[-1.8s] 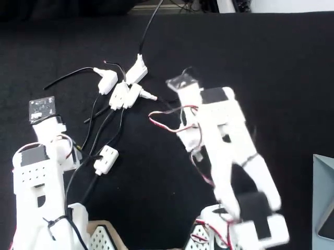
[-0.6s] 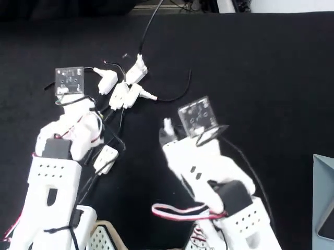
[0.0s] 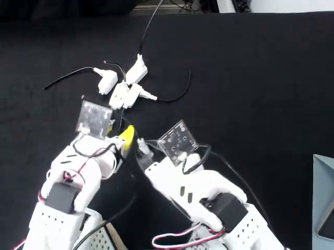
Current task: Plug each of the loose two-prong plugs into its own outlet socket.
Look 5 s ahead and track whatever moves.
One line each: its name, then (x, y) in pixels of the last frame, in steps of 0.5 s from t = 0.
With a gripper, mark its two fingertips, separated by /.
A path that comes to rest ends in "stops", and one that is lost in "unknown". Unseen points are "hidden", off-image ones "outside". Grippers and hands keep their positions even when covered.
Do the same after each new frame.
white outlet socket with black cord: hidden hidden hidden (106, 159) (106, 159) (107, 160) (122, 150) (125, 148) stops
white two-prong plug with black cord: (144, 147) (148, 159) (147, 159) (165, 142) (167, 144) (169, 145) (169, 145) (172, 144) stops
left gripper: (132, 126)/(113, 121) (145, 139)/(125, 129) (137, 144)/(116, 134) (112, 154)/(96, 148) (113, 160)/(97, 152) (116, 168)/(98, 153) (128, 156)/(113, 143) (133, 158)/(117, 140) (134, 157)/(119, 140) (136, 157)/(121, 139) (135, 161)/(118, 140)
right gripper: (139, 151)/(148, 143) (144, 162)/(151, 155) (142, 162)/(151, 156) (159, 143)/(170, 140) (161, 146)/(172, 142) (163, 147)/(173, 144) (163, 147)/(173, 144) (165, 146)/(176, 142) stops

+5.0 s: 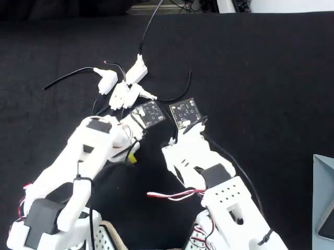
white outlet socket with black cord: (127, 148) (127, 148) (127, 149) (126, 149) (126, 149) (127, 149) (127, 149) (127, 149) (128, 152) (130, 156) (138, 165)
white two-prong plug with black cord: (173, 143) (179, 135) (156, 136) (134, 137) (130, 136) (130, 136) (131, 136) (131, 136) (133, 138) (135, 141) (142, 149)
left gripper: (135, 161)/(118, 140) (120, 145)/(100, 129) (103, 145)/(80, 135) (87, 145)/(60, 141) (83, 145)/(56, 143) stops
right gripper: (166, 145)/(177, 141) (173, 137)/(183, 134) (151, 139)/(161, 134) (130, 141)/(138, 134) (125, 140)/(134, 134) (125, 139)/(134, 133) (126, 139)/(135, 133) (127, 139)/(136, 133) (128, 141)/(137, 135) (130, 145)/(139, 138) (138, 152)/(146, 146)

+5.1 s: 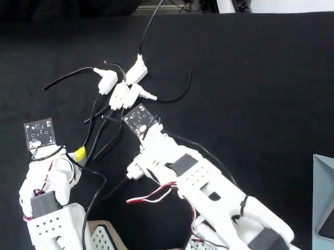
white two-prong plug with black cord: (144, 151) (139, 134) (129, 156) (133, 159) (142, 156) (148, 154) (150, 154) (148, 152) (149, 154) (145, 157) (147, 151)
left gripper: (84, 147)/(57, 144) (91, 141)/(62, 140) (123, 122)/(90, 121) (129, 141)/(101, 127) (105, 132)/(73, 133) (95, 128)/(62, 136) stops
right gripper: (139, 154)/(148, 147) (134, 137)/(144, 132) (124, 158)/(133, 152) (128, 162)/(137, 155) (136, 158)/(146, 152) (142, 156)/(152, 151) (144, 156)/(154, 151) (142, 154)/(152, 149) (143, 156)/(153, 150) (139, 159)/(149, 154) (141, 153)/(151, 148)

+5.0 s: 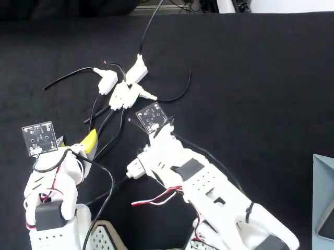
white outlet socket with black cord: (140, 167) (140, 168) (139, 168) (142, 168) (143, 167) (143, 167) (138, 154) (133, 140) (129, 129) stops
white two-prong plug with black cord: (147, 151) (148, 154) (148, 155) (150, 156) (150, 156) (149, 156) (144, 142) (138, 127) (134, 116) stops
left gripper: (95, 129)/(63, 136) (95, 129)/(63, 136) (96, 130)/(64, 137) (96, 129)/(63, 136) (115, 140)/(85, 135) (133, 162)/(108, 145) (132, 145)/(110, 131) (131, 128)/(112, 117) (127, 116)/(112, 108) (115, 124)/(103, 118) (102, 131)/(95, 128)
right gripper: (141, 153)/(151, 148) (142, 157)/(152, 151) (143, 158)/(152, 152) (144, 160)/(157, 149) (149, 152)/(166, 141) (193, 132)/(210, 130) (202, 124)/(217, 124) (211, 117)/(223, 117) (217, 112)/(227, 113) (211, 122)/(220, 123) (206, 133)/(214, 132)

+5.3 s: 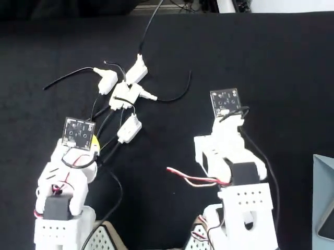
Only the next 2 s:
left gripper: (95, 136)/(90, 134) (95, 139)/(91, 138) (94, 146)/(89, 145) (91, 154)/(86, 152) (89, 161)/(83, 159)
right gripper: (202, 139)/(210, 137) (202, 138)/(208, 139) (202, 146)/(208, 147) (201, 157)/(208, 156) (201, 167)/(207, 166)

